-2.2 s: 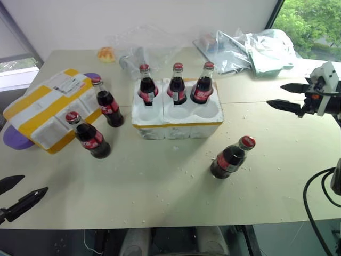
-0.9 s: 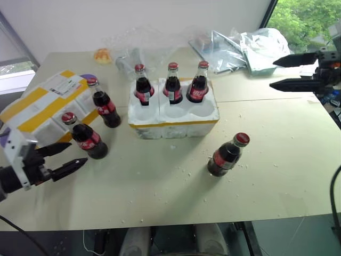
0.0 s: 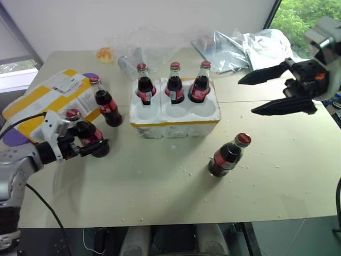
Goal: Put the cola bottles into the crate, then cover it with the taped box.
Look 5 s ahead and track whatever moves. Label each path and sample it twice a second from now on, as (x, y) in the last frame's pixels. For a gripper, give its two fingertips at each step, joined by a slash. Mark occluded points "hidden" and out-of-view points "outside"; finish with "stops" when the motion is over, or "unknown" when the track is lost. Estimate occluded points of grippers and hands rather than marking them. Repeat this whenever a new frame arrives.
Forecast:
glass cola bottle: (89, 135) (104, 120) (121, 102) (139, 84) (147, 96) (149, 102) stops
glass cola bottle: (108, 103) (108, 103) (108, 103) (108, 103) (108, 103) (108, 103) (108, 103) (108, 103) (108, 103) (108, 103) (118, 100)
left gripper: (94, 129)/(108, 140) (111, 115)/(124, 127) (130, 97)/(140, 111) (149, 79)/(157, 94) (155, 82)/(164, 98) (141, 80)/(150, 100) (111, 85)/(126, 102) (89, 94)/(109, 104) (101, 96)/(118, 106) (106, 98)/(121, 107) (118, 98)/(130, 108)
right gripper: (238, 83)/(251, 111) (232, 86)/(245, 114) (230, 85)/(241, 113) (229, 84)/(237, 112) (230, 83)/(236, 110) (228, 81)/(233, 108) (227, 80)/(230, 106) (226, 79)/(227, 104) (226, 78)/(226, 102) (225, 79)/(226, 103) (225, 81)/(226, 106)

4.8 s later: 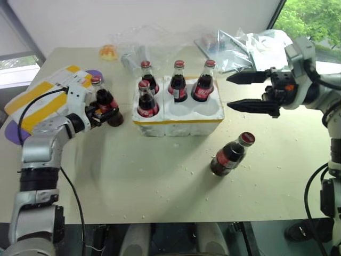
glass cola bottle: (107, 103) (135, 96) (163, 89) (184, 78) (186, 73) (187, 78) (186, 82) (184, 83) (182, 98) (181, 101) (181, 101)
left gripper: (106, 100)/(119, 109) (136, 95)/(147, 107) (167, 89)/(175, 104) (188, 79)/(195, 95) (189, 74)/(196, 86) (188, 78)/(197, 92) (187, 82)/(197, 96) (185, 84)/(194, 95) (186, 79)/(200, 96) (179, 63)/(197, 80) (147, 93)/(146, 117)
right gripper: (226, 79)/(226, 105) (225, 83)/(225, 108) (223, 86)/(224, 111) (223, 88)/(223, 112) (224, 86)/(222, 110) (225, 85)/(222, 108) (225, 86)/(222, 109) (226, 87)/(223, 109) (227, 87)/(224, 109) (241, 91)/(235, 112) (279, 115)/(270, 136)

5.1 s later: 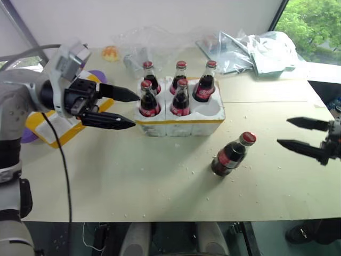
glass cola bottle: (231, 157) (231, 157) (231, 156) (237, 149) (241, 135) (227, 122) (213, 108) (207, 101) stops
left gripper: (141, 99)/(136, 124) (148, 103)/(144, 128) (152, 103)/(148, 129) (153, 104)/(150, 130) (149, 105)/(148, 130) (139, 102)/(143, 127) (130, 99)/(138, 124) (71, 106)/(88, 123) (21, 128)/(40, 140) (21, 127)/(36, 142) (24, 125)/(32, 137)
right gripper: (286, 120)/(277, 140) (263, 140)/(251, 159) (238, 145)/(227, 163) (233, 140)/(221, 157) (238, 128)/(224, 143) (226, 111)/(213, 127) (214, 95)/(203, 111) (236, 80)/(227, 100) (255, 81)/(249, 104) stops

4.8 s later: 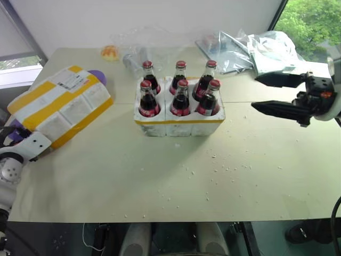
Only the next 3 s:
foam box with yellow tape: (58, 108) (59, 101) (76, 46) (138, 31) (156, 53) (173, 75) (180, 84)
left gripper: (26, 128)/(35, 142) (23, 120)/(28, 129) (24, 63)/(28, 69) (71, 42)/(76, 49) (81, 66)/(89, 80) (92, 90)/(102, 110) (89, 113)/(100, 131)
right gripper: (254, 79)/(251, 104) (253, 84)/(250, 107) (253, 87)/(248, 110) (252, 89)/(246, 111) (251, 90)/(244, 112) (250, 92)/(243, 112) (251, 93)/(244, 113)

